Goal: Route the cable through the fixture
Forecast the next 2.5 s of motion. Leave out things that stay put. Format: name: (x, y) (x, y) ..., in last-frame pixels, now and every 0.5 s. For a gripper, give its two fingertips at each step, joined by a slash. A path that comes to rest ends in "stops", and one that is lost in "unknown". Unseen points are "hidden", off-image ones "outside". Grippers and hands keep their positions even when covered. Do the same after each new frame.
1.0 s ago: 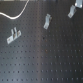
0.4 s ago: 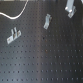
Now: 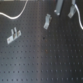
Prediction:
white cable: (78, 11) (78, 10) (77, 9) (76, 8) (75, 9) (74, 10)
robot gripper: (73, 5)/(75, 4) (73, 4)/(75, 3) (73, 3)/(74, 2) (72, 4)/(73, 3) (70, 5)/(72, 4) (69, 6)/(71, 5)

